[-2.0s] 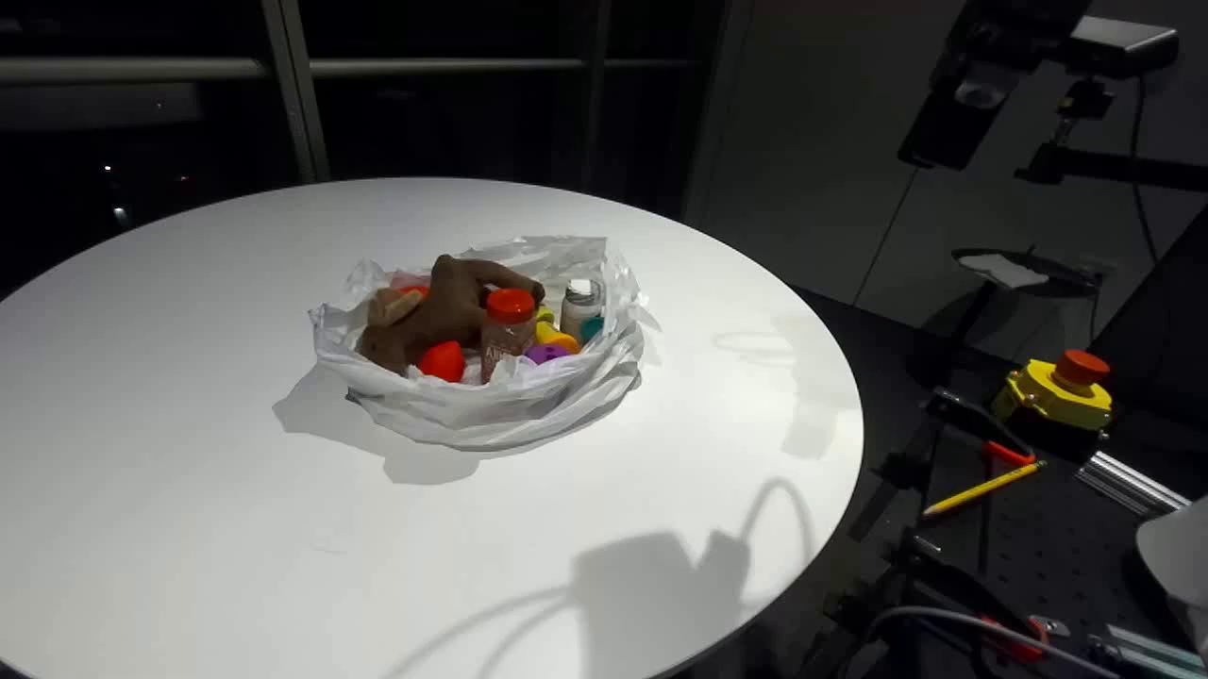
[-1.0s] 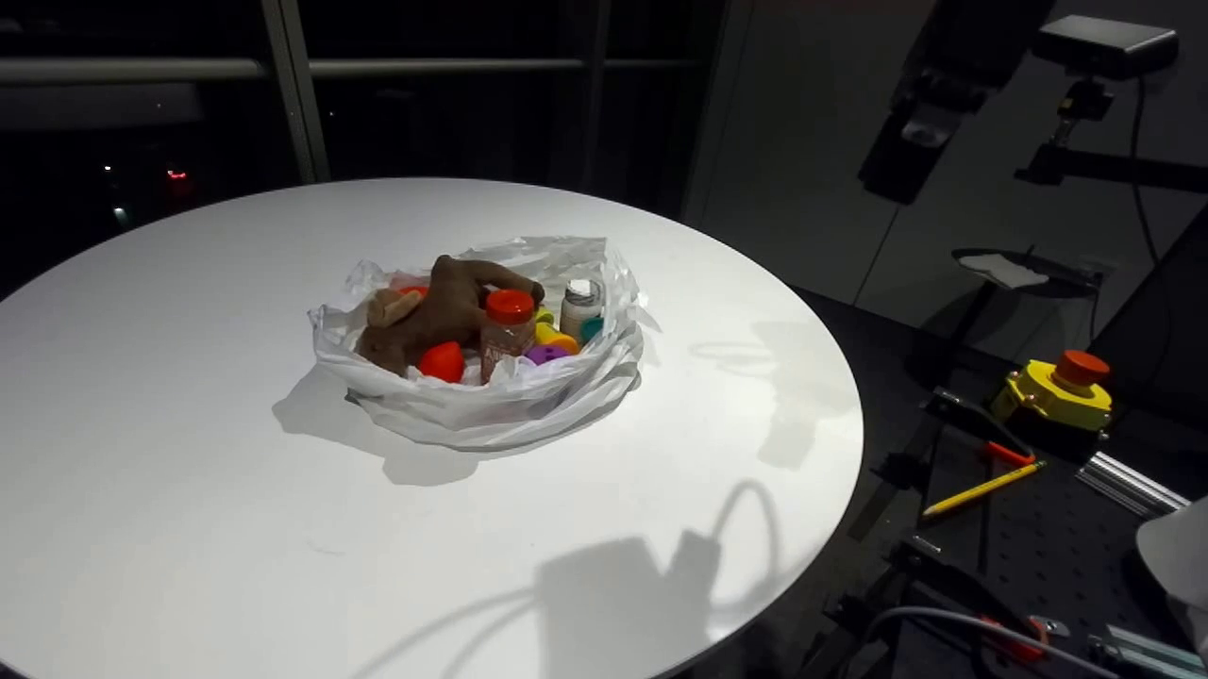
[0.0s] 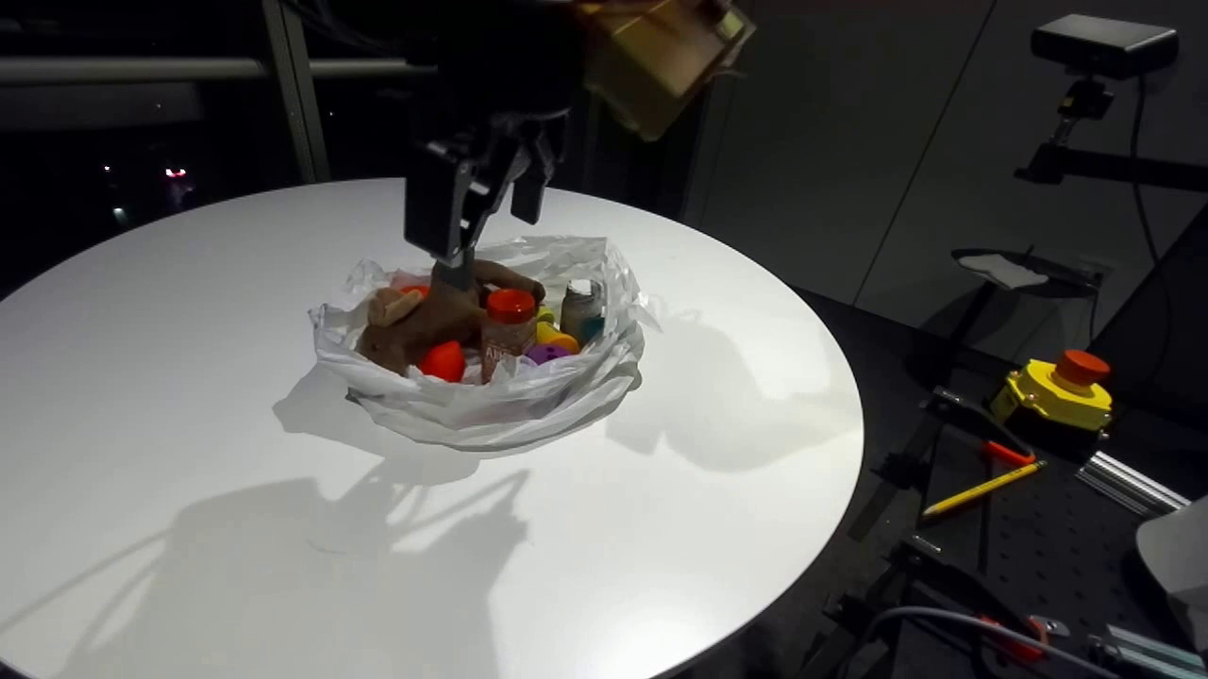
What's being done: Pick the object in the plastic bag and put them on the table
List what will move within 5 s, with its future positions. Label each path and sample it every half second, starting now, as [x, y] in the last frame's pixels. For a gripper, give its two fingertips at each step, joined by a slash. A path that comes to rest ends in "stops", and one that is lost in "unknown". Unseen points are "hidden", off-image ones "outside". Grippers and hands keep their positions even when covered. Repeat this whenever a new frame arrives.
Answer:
red-capped spice jar: [506, 341] [506, 341] [506, 341] [506, 341] [506, 341] [506, 341] [497, 342] [495, 293] [554, 214] [671, 179] [694, 215]
gripper: [519, 217]/[457, 279] [496, 279]/[438, 340] [502, 240]/[445, 295] [543, 241]/[497, 290] [548, 274]/[510, 323] [534, 294]/[506, 331] [526, 308]/[509, 331] [504, 265]/[483, 289] [591, 126]/[564, 139] [712, 125]/[686, 137] [746, 181]/[721, 191]

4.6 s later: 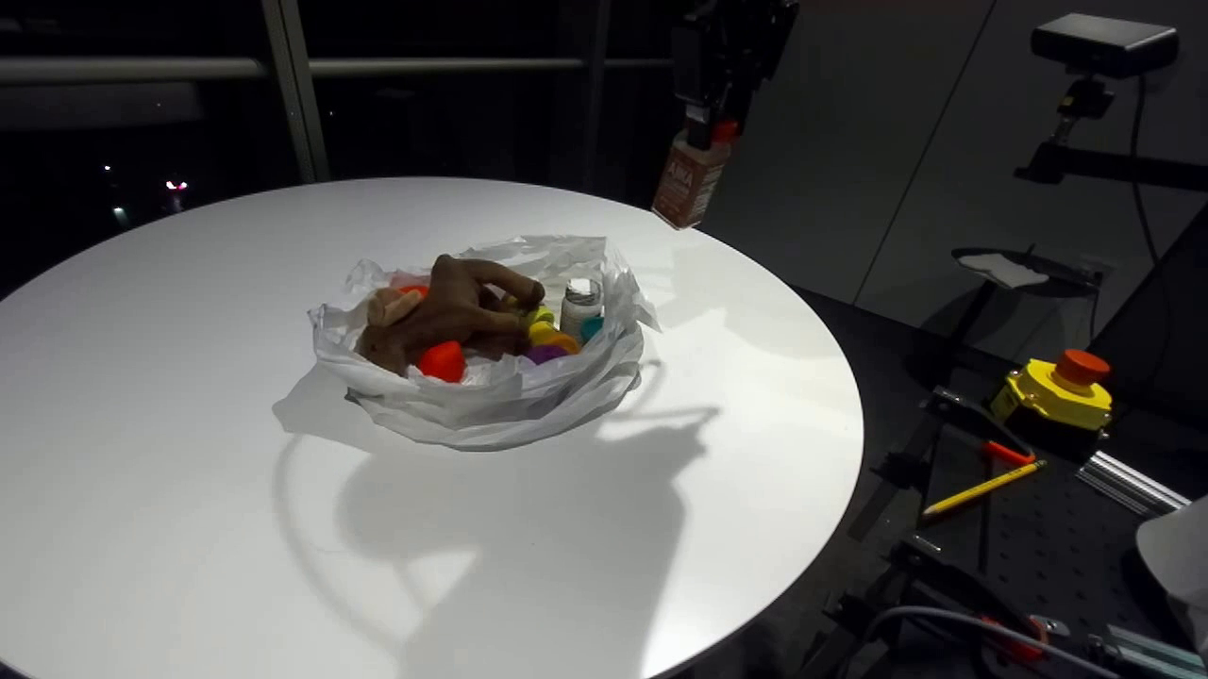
red-capped spice jar: [695, 172] [694, 226] [693, 281] [686, 290] stops
gripper: [726, 133]/[701, 145] [744, 198]/[720, 209] [717, 254]/[695, 263] [706, 264]/[684, 273] [718, 244]/[673, 261] [672, 183]/[628, 209] [578, 181]/[537, 227] [560, 232]/[530, 277] [576, 234]/[551, 271] [597, 245]/[574, 280] [558, 247]/[537, 288]

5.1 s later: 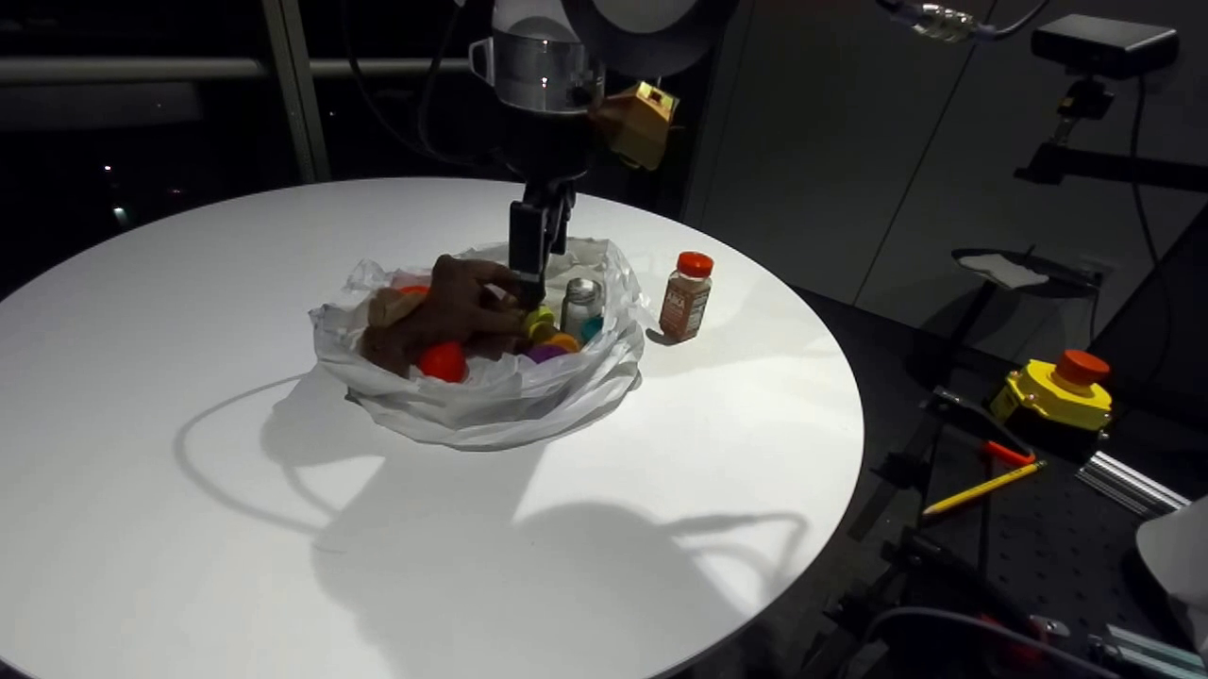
small white bottle: [579, 315] [579, 315] [580, 314] [581, 312] [591, 310] [617, 297] [615, 261] [612, 231] [653, 226] [665, 268] [678, 309]
gripper: [553, 252]/[534, 295] [575, 262]/[559, 305] [585, 273]/[572, 306] [576, 283]/[569, 300] [583, 281]/[578, 300] [626, 272]/[621, 291] [620, 226]/[613, 245] [606, 176]/[593, 194] [662, 187]/[647, 204] [673, 229]/[657, 246] [683, 275]/[665, 287]

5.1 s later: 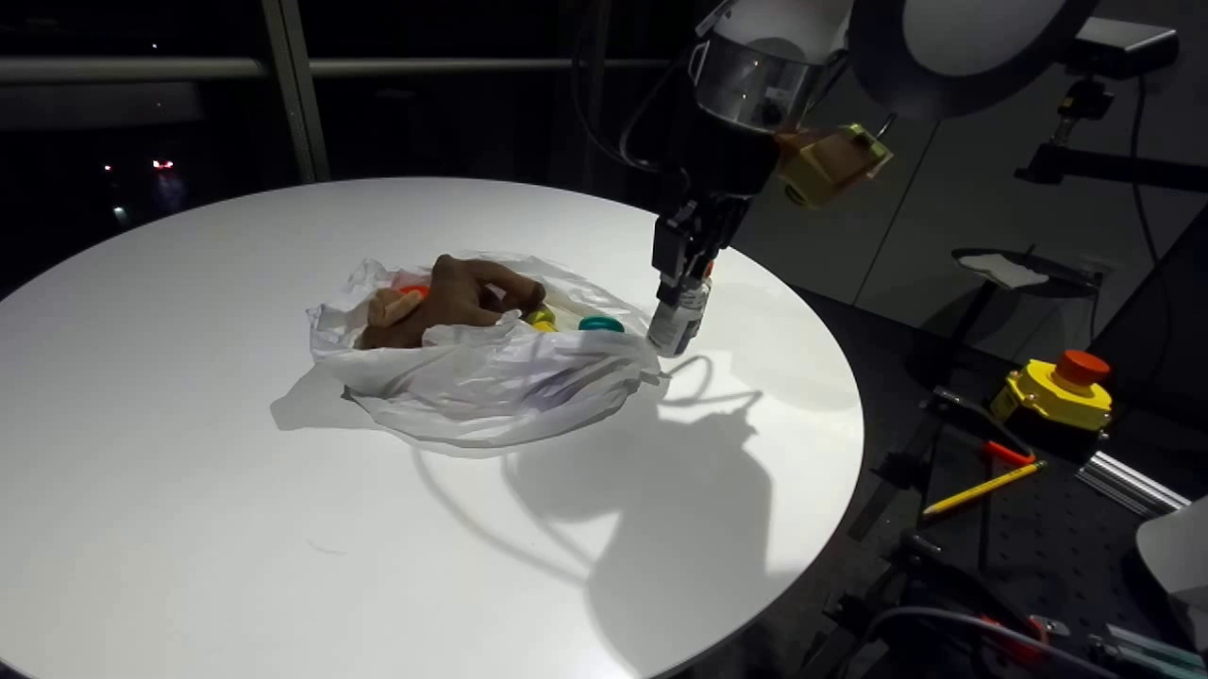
small white bottle: [679, 315] [691, 328] [702, 342] [710, 351] stops
gripper: [685, 288]/[667, 300] [722, 338]/[705, 351] [719, 323]/[700, 334] [743, 336]/[706, 363] [721, 252]/[682, 278] [664, 207]/[605, 250] [536, 194]/[448, 229] [498, 226]/[409, 247] [483, 261]/[393, 267] [496, 283]/[411, 281] [476, 308]/[429, 307]

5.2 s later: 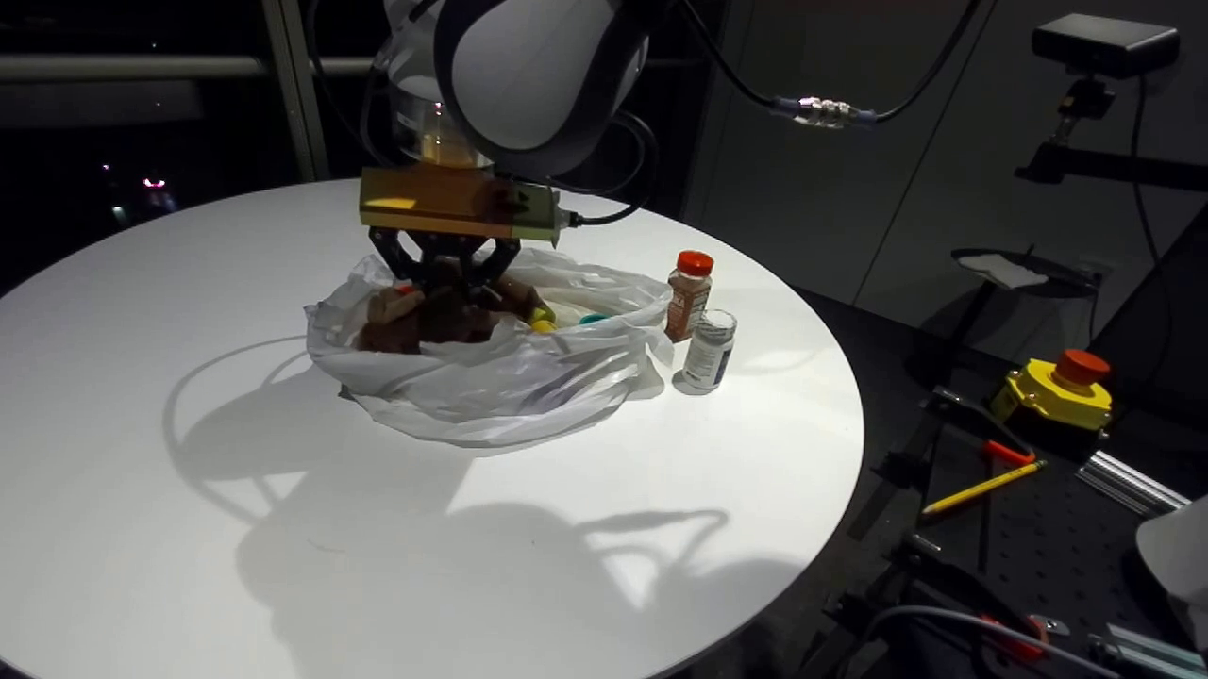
brown plush moose: [444, 321] [466, 320] [489, 319] [518, 335] [569, 416] [600, 500] [599, 517] [581, 511] [575, 532] [579, 547] [579, 547]
gripper: [460, 308]/[433, 307] [433, 288]/[430, 287] [460, 213]/[458, 213] [542, 308]/[540, 308] [592, 389]/[590, 389] [611, 469]/[609, 470] [625, 506]/[623, 508] [566, 443]/[563, 444] [595, 483]/[548, 515] [570, 380]/[453, 449] [545, 248]/[424, 278]

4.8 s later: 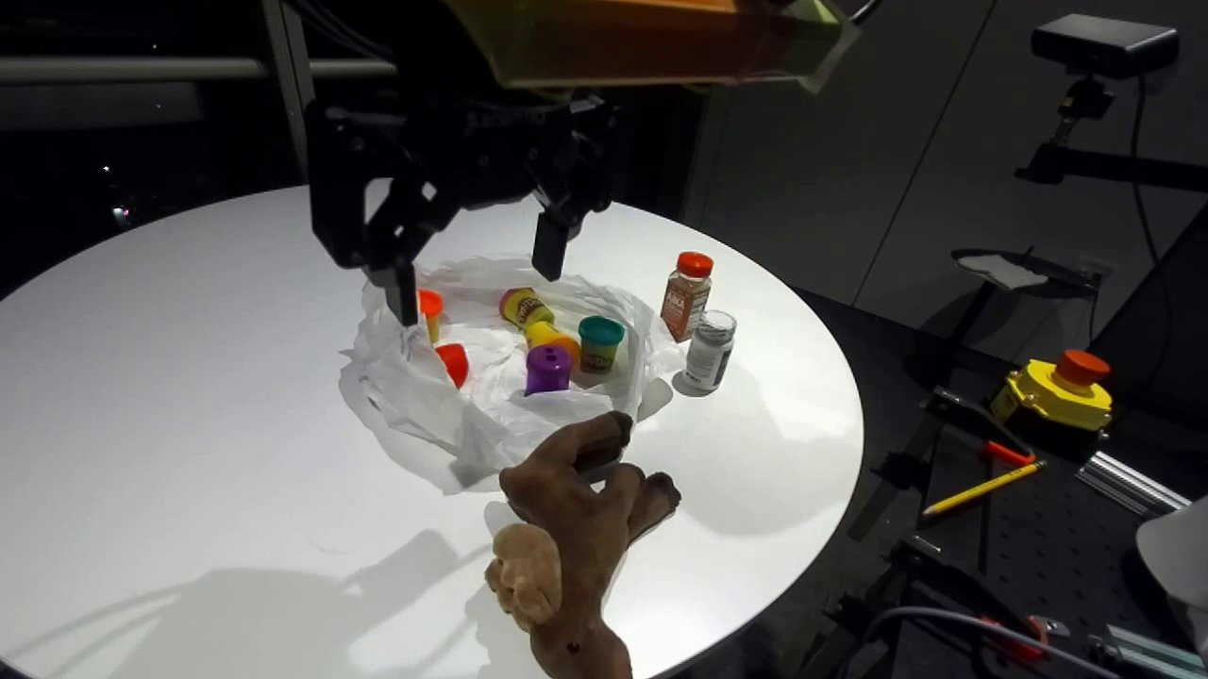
small purple toy: [547, 370] [547, 370] [547, 370] [546, 370] [544, 370] [549, 306] [556, 233] [562, 160] [579, 205] [599, 257] [607, 274]
gripper: [539, 272]/[409, 313] [569, 260]/[469, 284] [576, 310]/[494, 330] [585, 350]/[506, 371] [565, 371]/[524, 380] [548, 357]/[508, 367] [535, 193]/[488, 196] [581, 144]/[542, 141] [594, 194]/[560, 194] [616, 254]/[587, 255] [627, 271]/[591, 269]

